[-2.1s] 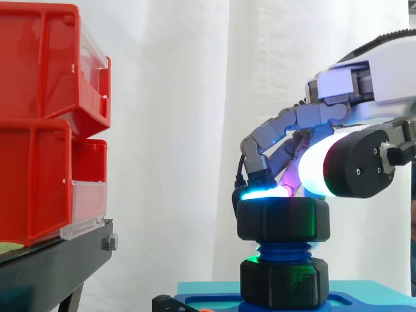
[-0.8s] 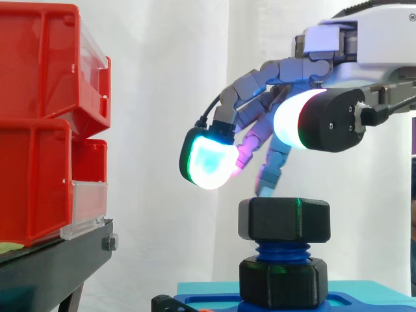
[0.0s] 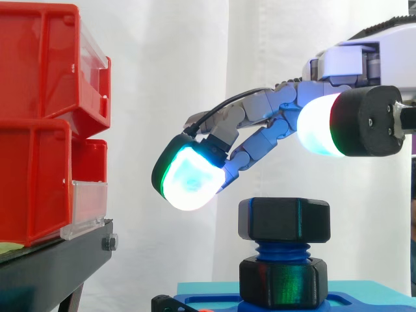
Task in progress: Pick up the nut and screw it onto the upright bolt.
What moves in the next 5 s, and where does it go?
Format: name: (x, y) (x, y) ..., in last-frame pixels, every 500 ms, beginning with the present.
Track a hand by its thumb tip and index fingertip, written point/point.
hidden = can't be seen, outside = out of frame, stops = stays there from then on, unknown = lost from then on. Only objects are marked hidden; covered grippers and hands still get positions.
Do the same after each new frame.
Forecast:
black hex nut: (284, 220) (284, 220) (296, 218) (296, 218) (292, 220) (287, 225) (281, 226) (281, 226) (281, 226) (283, 226) (289, 224)
robot hand: (298, 126)/(181, 209) (309, 148)/(200, 231) (309, 164)/(224, 240) (308, 164)/(225, 240) (303, 164)/(233, 240) (298, 159)/(268, 242) (295, 138)/(294, 209) (295, 130)/(255, 216) (295, 123)/(216, 223) (299, 129)/(216, 234) (297, 139)/(232, 236)

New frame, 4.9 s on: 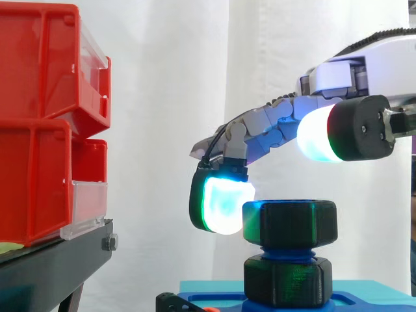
robot hand: (297, 135)/(226, 234) (298, 156)/(254, 242) (296, 145)/(249, 228) (294, 135)/(241, 217) (292, 130)/(219, 211) (293, 136)/(218, 218) (295, 147)/(229, 228) (300, 170)/(264, 238) (306, 186)/(296, 240) (300, 145)/(259, 213) (299, 109)/(224, 199)

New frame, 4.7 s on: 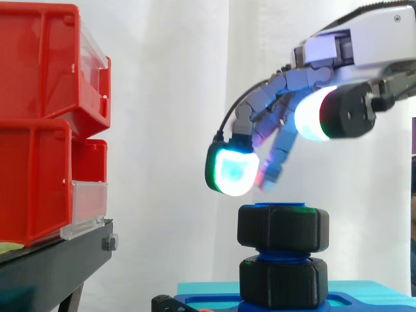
robot hand: (295, 117)/(233, 196) (301, 104)/(218, 202) (307, 90)/(203, 208) (314, 86)/(195, 218) (322, 112)/(207, 234) (316, 121)/(215, 234) (312, 129)/(233, 233) (313, 140)/(255, 232) (320, 165)/(306, 236) (313, 149)/(266, 227) (305, 134)/(226, 218)

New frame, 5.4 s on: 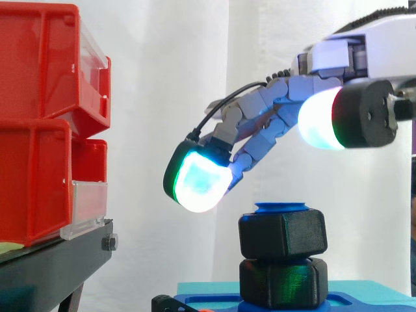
robot hand: (298, 121)/(194, 211) (311, 159)/(202, 244) (319, 181)/(217, 256) (316, 180)/(244, 255) (311, 163)/(291, 237) (300, 135)/(236, 215) (294, 147)/(208, 217) (301, 164)/(215, 248) (306, 174)/(222, 261) (307, 171)/(239, 256) (304, 163)/(276, 244)

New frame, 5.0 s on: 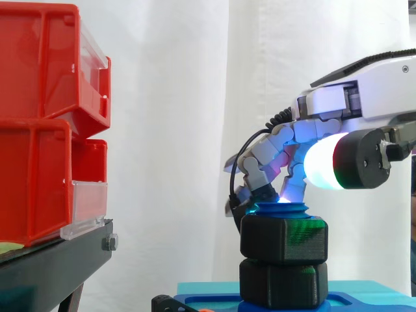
robot hand: (304, 163)/(276, 244) (291, 109)/(235, 200) (293, 138)/(185, 224) (306, 154)/(201, 244) (318, 170)/(217, 263) (312, 165)/(246, 258) (308, 150)/(292, 226) (298, 116)/(234, 200) (303, 123)/(208, 213) (317, 145)/(214, 239) (322, 155)/(231, 248)

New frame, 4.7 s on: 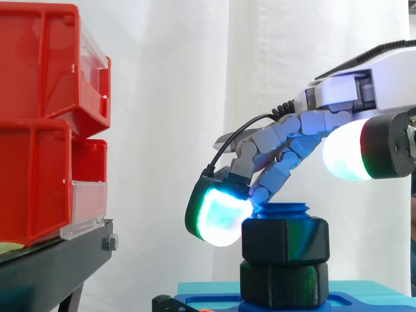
robot hand: (323, 150)/(219, 246) (321, 158)/(239, 250) (316, 161)/(276, 244) (310, 145)/(251, 226) (310, 138)/(222, 228) (316, 148)/(218, 246) (317, 155)/(225, 251) (316, 160)/(244, 252) (315, 164)/(267, 248) (307, 144)/(255, 225) (298, 112)/(212, 199)

